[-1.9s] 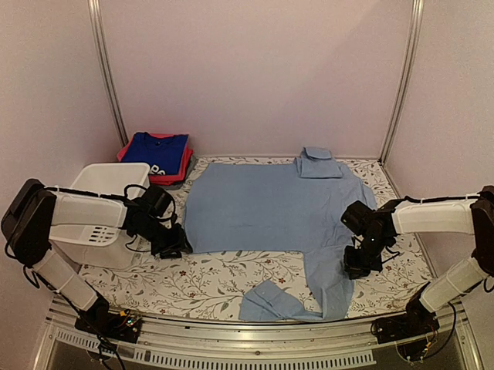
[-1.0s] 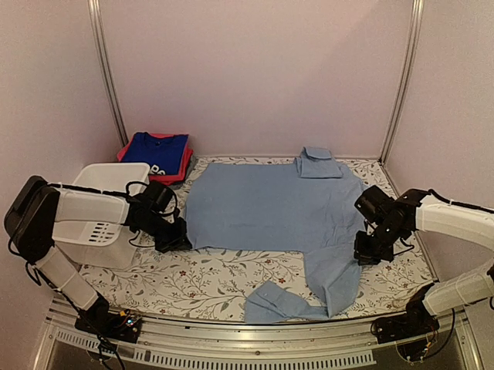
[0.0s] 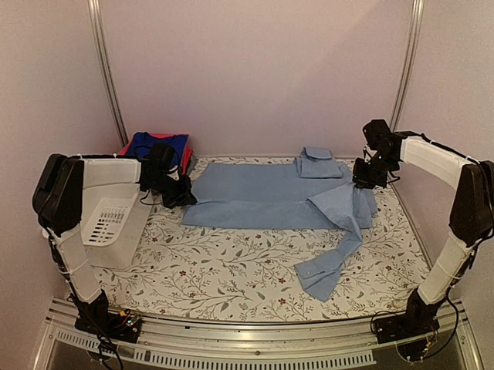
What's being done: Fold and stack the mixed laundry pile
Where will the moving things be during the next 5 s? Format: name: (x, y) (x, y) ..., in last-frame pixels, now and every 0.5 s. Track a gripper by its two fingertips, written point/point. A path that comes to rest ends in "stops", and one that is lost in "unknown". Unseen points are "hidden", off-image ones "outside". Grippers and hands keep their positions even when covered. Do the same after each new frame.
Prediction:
light blue long-sleeved shirt: (290, 204) (290, 204) (290, 203) (289, 206) (286, 213) (284, 220) (283, 224) (282, 222) (279, 217) stops
robot's left gripper: (195, 202)/(195, 202) (196, 206)/(196, 206) (181, 203)/(198, 196) (203, 211)/(217, 207) (199, 225)/(210, 222) (199, 228)/(219, 229) (289, 261)/(297, 287) (304, 287)/(305, 288) (306, 170)/(306, 170) (282, 135)/(282, 135) (279, 131)/(279, 131)
robot's right gripper: (358, 186)/(358, 186) (347, 187)/(347, 187) (344, 186)/(358, 191) (344, 201)/(352, 206) (345, 219)/(353, 223) (348, 223)/(359, 231) (352, 194)/(365, 203) (354, 188)/(366, 196) (355, 145)/(368, 153) (333, 139)/(346, 137) (295, 168)/(311, 155)

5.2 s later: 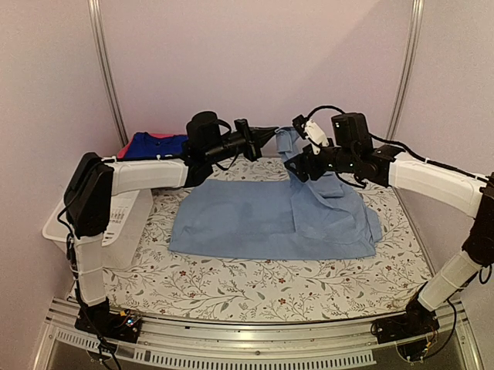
robot's left gripper: (277, 129)/(276, 129) (270, 143)/(267, 131) (202, 162)/(214, 137) (201, 198)/(221, 183) (202, 193)/(223, 179) (210, 211)/(230, 199) (224, 216)/(244, 210) (246, 227)/(263, 226) (242, 223)/(261, 223) (251, 198)/(268, 195) (267, 195)/(277, 192)
robot's right gripper: (285, 165)/(303, 151) (294, 154)/(295, 154) (288, 195)/(288, 195) (304, 166)/(304, 165) (299, 179)/(300, 179) (325, 219)/(327, 220) (326, 209)/(340, 210) (301, 238)/(316, 230) (305, 249)/(306, 249) (309, 194)/(309, 194) (308, 184)/(308, 184)

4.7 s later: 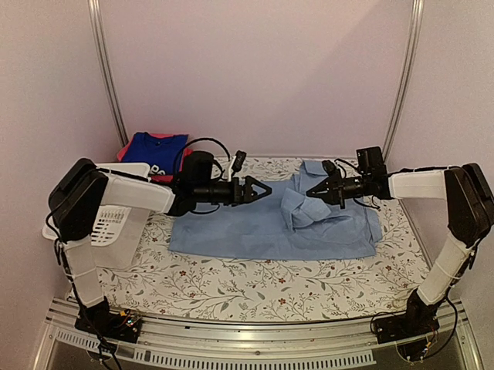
robot's left gripper: (256, 195)/(270, 191) (273, 196)/(281, 195) (292, 196)/(293, 197) (298, 202)/(298, 201) (282, 218)/(282, 218) (283, 217)/(283, 216) (282, 220)/(282, 220) (282, 227)/(282, 227) (272, 235)/(276, 234) (268, 232)/(273, 230) (253, 237)/(264, 227)
robot's right gripper: (308, 194)/(308, 195) (309, 182)/(309, 182) (310, 182)/(310, 182) (314, 189)/(314, 192) (315, 221)/(321, 236) (304, 220)/(309, 233) (297, 231)/(298, 232) (296, 244)/(303, 249) (276, 222)/(284, 230) (288, 235)/(292, 238) (273, 244)/(276, 247)

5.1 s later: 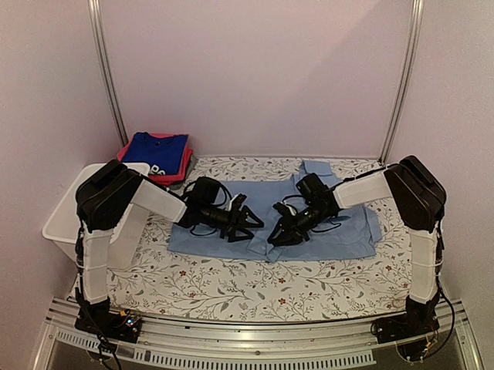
robot's left gripper: (253, 237)/(263, 226) (256, 238)/(264, 229) (258, 250)/(268, 243) (261, 247)/(268, 241) (260, 238)/(261, 238) (204, 226)/(204, 226) (200, 213)/(200, 213) (191, 223)/(205, 214) (162, 145)/(185, 140) (184, 236)/(203, 228) (187, 241)/(204, 233)
robot's right gripper: (269, 241)/(274, 244) (263, 230)/(268, 235) (289, 197)/(294, 202) (296, 217)/(302, 222) (327, 237)/(334, 241) (335, 244)/(343, 247) (338, 233)/(346, 236) (335, 220)/(346, 223) (340, 187)/(362, 191) (337, 191)/(357, 192) (336, 204)/(355, 204)

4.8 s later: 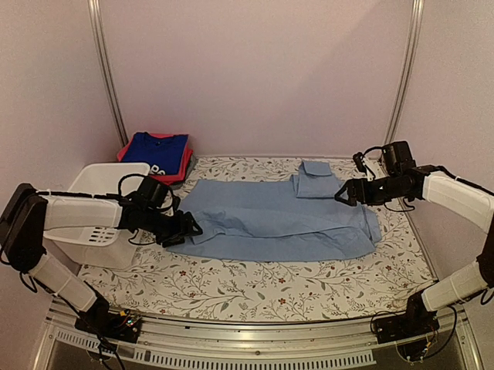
robot's left gripper: (185, 241)/(202, 232) (192, 237)/(206, 230) (213, 204)/(213, 204) (208, 191)/(208, 191) (220, 165)/(220, 165) (247, 119)/(247, 119) (259, 113)/(259, 113) (252, 146)/(252, 146) (208, 189)/(208, 189) (197, 219)/(197, 219) (189, 244)/(189, 244)
robot's right gripper: (335, 198)/(355, 198) (336, 205)/(355, 205) (337, 209)/(356, 209) (338, 215)/(356, 215) (336, 211)/(353, 207) (314, 218)/(321, 215) (308, 223)/(315, 221) (307, 224)/(323, 220) (314, 211)/(331, 206) (330, 224)/(346, 222) (332, 232)/(349, 231)

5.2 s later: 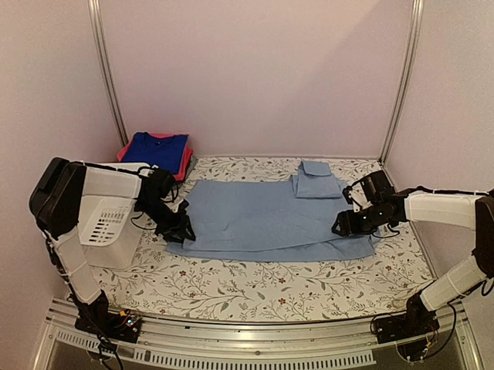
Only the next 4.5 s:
light blue long-sleeved shirt: (276, 220) (276, 220) (276, 220) (277, 220) (276, 221) (275, 228) (277, 241) (280, 246) stops
robot's left gripper: (186, 242)/(195, 239) (196, 216)/(209, 214) (195, 235)/(207, 234) (194, 225)/(208, 224) (199, 225)/(214, 223) (193, 247)/(208, 246) (195, 265)/(211, 264) (211, 221)/(228, 220) (210, 204)/(228, 202) (203, 200)/(221, 197)
robot's right gripper: (332, 230)/(349, 229) (329, 223)/(339, 223) (329, 239)/(337, 239) (338, 230)/(349, 233) (345, 244)/(355, 250) (346, 254)/(355, 262) (354, 257)/(364, 266) (340, 182)/(352, 188) (329, 184)/(343, 189) (330, 174)/(330, 174)

